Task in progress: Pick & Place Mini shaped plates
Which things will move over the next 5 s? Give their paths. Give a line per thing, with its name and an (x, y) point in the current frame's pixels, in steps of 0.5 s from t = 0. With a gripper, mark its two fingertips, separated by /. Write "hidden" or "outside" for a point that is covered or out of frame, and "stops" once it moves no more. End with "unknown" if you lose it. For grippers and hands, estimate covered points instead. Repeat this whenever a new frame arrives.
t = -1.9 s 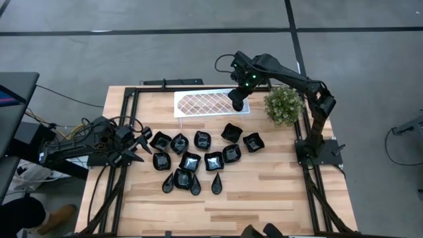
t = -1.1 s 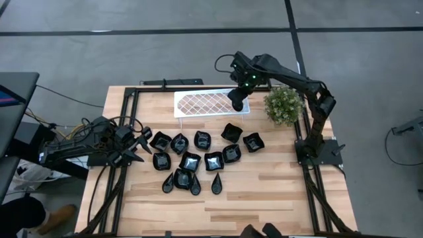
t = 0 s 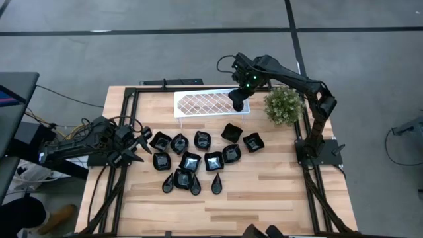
right gripper: (241, 102)/(236, 98) (243, 101)/(234, 95) (245, 105)/(236, 98) (251, 117)/(243, 109) (255, 138)/(249, 128) (244, 168)/(240, 157) (241, 189)/(234, 180) (231, 194)/(222, 187) (211, 170)/(201, 163) (208, 143)/(199, 136) (207, 136)/(199, 129)

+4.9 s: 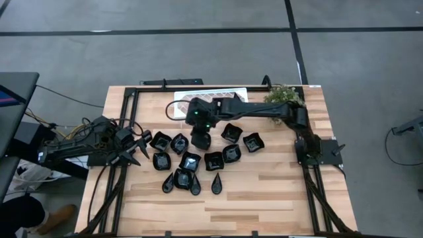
right gripper: (207, 137)/(198, 130) (208, 134)/(200, 127) (209, 128)/(200, 121) (209, 123)/(200, 117) (209, 122)/(200, 116) (208, 120)/(199, 114) (208, 117)/(199, 112) (206, 125)/(197, 119) (217, 152)/(209, 145) (228, 174)/(221, 166) (235, 189)/(227, 182)

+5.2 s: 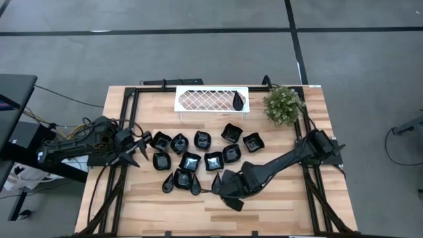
right gripper: (237, 195)/(230, 188) (249, 190)/(242, 183) (252, 188)/(245, 180) (239, 189)/(232, 182) (230, 188)/(222, 183) (229, 187)/(222, 181) (220, 190)/(212, 184) (219, 189)/(211, 183) (220, 187)/(212, 182) stops

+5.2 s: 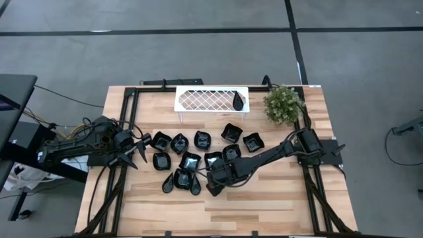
black teardrop mini plate: hidden hidden (218, 186) (218, 186) (217, 187) (217, 188) (216, 189) (216, 187) (218, 167) (227, 121) (238, 92)
right gripper: (220, 186)/(213, 182) (220, 185)/(215, 182) (220, 185)/(216, 182) (219, 185)/(216, 183) (218, 186)/(215, 184) (218, 187)/(214, 185) (217, 188)/(214, 186) (216, 185)/(213, 183) (218, 166)/(215, 164) (228, 120)/(225, 118) (240, 90)/(236, 88)

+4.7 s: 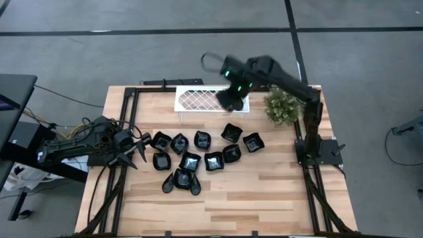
black teardrop mini plate: (231, 99) (241, 89) (243, 99) (239, 97) (243, 91) (243, 94) (240, 99) stops
right gripper: (233, 97)/(230, 95) (243, 87)/(240, 85) (244, 97)/(241, 95) (241, 95)/(238, 93) (246, 90)/(242, 87) (246, 93)/(243, 90) (244, 97)/(241, 95) stops

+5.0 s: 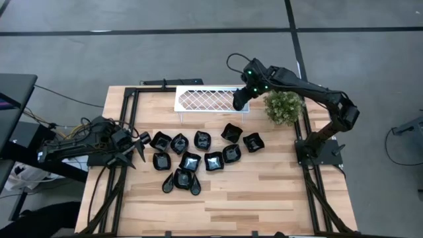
right gripper: (243, 98)/(240, 95) (241, 98)/(238, 95) (240, 99)/(237, 96) (240, 99)/(237, 96) (241, 99)/(237, 95) (242, 100)/(236, 94) (242, 103)/(234, 95) (240, 108)/(232, 100) (236, 133)/(227, 126) (231, 148)/(219, 141) (226, 154)/(214, 147)

